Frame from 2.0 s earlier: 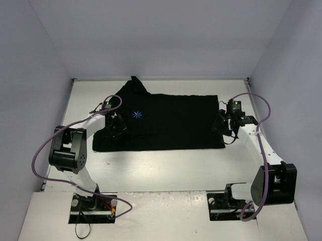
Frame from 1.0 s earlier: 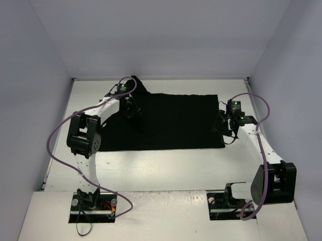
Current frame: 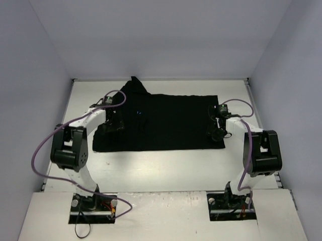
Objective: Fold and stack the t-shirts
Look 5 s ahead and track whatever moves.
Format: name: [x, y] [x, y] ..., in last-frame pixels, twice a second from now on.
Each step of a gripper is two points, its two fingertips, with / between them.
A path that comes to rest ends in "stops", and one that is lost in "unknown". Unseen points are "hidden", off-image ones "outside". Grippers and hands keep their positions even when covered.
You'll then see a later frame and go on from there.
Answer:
black t-shirt: [159, 121] [159, 130] [158, 132] [158, 134] [156, 146] [155, 149] stops
robot's left gripper: [110, 134]/[121, 132] [105, 153]/[117, 150] [105, 119]/[116, 116] [110, 120]/[120, 119] [104, 137]/[115, 134] [106, 100]/[116, 96] [116, 106]/[125, 104] [119, 102]/[126, 103] [128, 101]/[130, 102] [130, 101]/[130, 101] [123, 104]/[123, 104]
robot's right gripper: [208, 136]/[213, 138] [210, 145]/[215, 147] [212, 112]/[216, 114] [204, 112]/[208, 113] [207, 127]/[211, 128] [211, 104]/[215, 106] [211, 110]/[216, 112] [210, 116]/[214, 117] [209, 115]/[213, 116] [208, 116]/[213, 117] [209, 111]/[215, 113]

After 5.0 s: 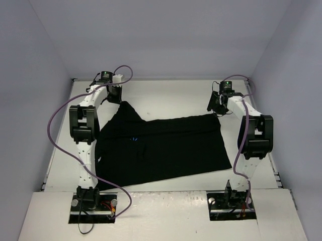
black t-shirt: [155, 149] [155, 149] [155, 148] [155, 145] [154, 131] [155, 132] [154, 140] [154, 141] [154, 141] [154, 141] [155, 136]
robot's left gripper: [123, 104]/[123, 104] [120, 106]/[120, 106] [119, 101]/[119, 101] [119, 97]/[119, 97] [112, 77]/[112, 77] [109, 94]/[109, 94] [106, 116]/[106, 116] [106, 130]/[106, 130] [108, 138]/[108, 138] [100, 128]/[109, 125] [110, 124]/[116, 123]
robot's right gripper: [209, 111]/[215, 113] [210, 112]/[217, 114] [209, 113]/[216, 114] [210, 111]/[211, 112] [212, 100]/[212, 100] [217, 100]/[217, 100] [218, 114]/[218, 114] [218, 115]/[218, 115] [217, 120]/[222, 121] [208, 118]/[216, 120] [206, 117]/[212, 119]

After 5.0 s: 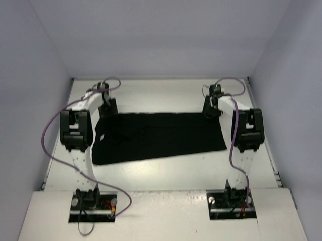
robot's left gripper: [110, 121]/[116, 119] [123, 105]/[130, 107] [137, 130]/[139, 133] [132, 133]/[134, 135] [132, 133]/[132, 133] [135, 129]/[135, 129] [142, 136]/[143, 136] [143, 122]/[149, 124] [114, 124]/[117, 124] [113, 127]/[116, 126] [113, 126]/[115, 126]
robot's right gripper: [207, 116]/[213, 117] [208, 106]/[215, 107] [208, 120]/[215, 121] [209, 123]/[216, 125] [208, 125]/[215, 127] [208, 125]/[215, 127] [208, 125]/[215, 127] [203, 115]/[210, 117] [157, 121]/[163, 121] [143, 133]/[150, 132] [156, 135]/[163, 134]

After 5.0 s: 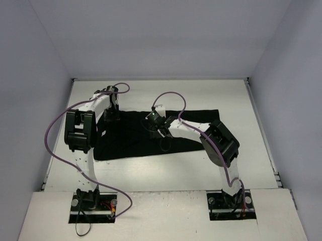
black t-shirt: [156, 133] [155, 132] [157, 132] [149, 137] [144, 138] [144, 136] [145, 136] [146, 136] [150, 134] stops
robot's left gripper: [113, 126]/[115, 126] [108, 118]/[116, 117] [116, 127]/[124, 125] [119, 109]/[126, 109] [134, 96]/[143, 97] [101, 94]/[114, 92] [114, 111]/[124, 111] [122, 106]/[132, 106] [130, 97]/[140, 98] [115, 128]/[127, 126] [119, 160]/[131, 158]
robot's right gripper: [156, 135]/[163, 134] [177, 115]/[185, 115] [196, 121]/[203, 121] [177, 152]/[185, 152] [163, 156]/[171, 153] [165, 110]/[172, 107] [161, 114]/[167, 111] [168, 120]/[174, 118] [178, 120]/[186, 119] [182, 132]/[190, 131] [174, 159]/[182, 158]

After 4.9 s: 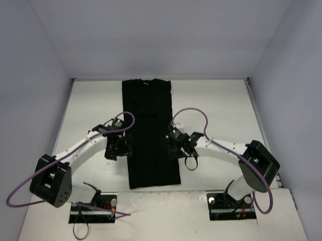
black t-shirt: [150, 134] [150, 132] [150, 130] [150, 130] [150, 130] [150, 130] [150, 135] [149, 124] [148, 115] stops
robot's left gripper: [118, 159]/[130, 157] [119, 158]/[131, 157] [119, 146]/[131, 144] [122, 174]/[134, 172] [127, 178]/[138, 176] [134, 178]/[134, 178] [128, 181]/[128, 181] [122, 133]/[122, 133] [127, 120]/[127, 120] [125, 117]/[125, 117] [117, 104]/[124, 102]
robot's right gripper: [173, 157]/[181, 155] [175, 156]/[183, 155] [176, 151]/[184, 151] [173, 172]/[181, 171] [175, 176]/[183, 176] [178, 175]/[178, 175] [176, 179]/[176, 179] [174, 133]/[174, 133] [172, 118]/[172, 118] [168, 113]/[168, 113] [172, 104]/[177, 104]

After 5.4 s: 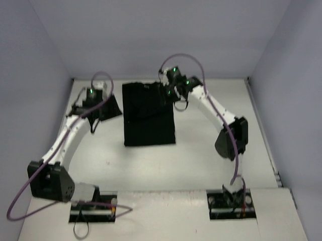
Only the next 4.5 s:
black t-shirt: [148, 114] [148, 115] [148, 115] [148, 115] [148, 115] [145, 117] [144, 118] [145, 118] [149, 125] [149, 128]
robot's left gripper: [115, 117]/[121, 115] [127, 140]/[129, 139] [128, 142]/[130, 141] [130, 128]/[132, 128] [133, 141]/[133, 141] [127, 145]/[129, 144] [116, 138]/[121, 136] [119, 144]/[123, 144] [118, 154]/[123, 152] [119, 162]/[126, 160]
robot's right gripper: [161, 105]/[166, 104] [147, 128]/[151, 126] [149, 104]/[153, 103] [160, 122]/[164, 121] [165, 147]/[167, 147] [172, 144]/[175, 144] [167, 130]/[173, 129] [170, 136]/[176, 136] [177, 145]/[183, 145] [172, 158]/[180, 159]

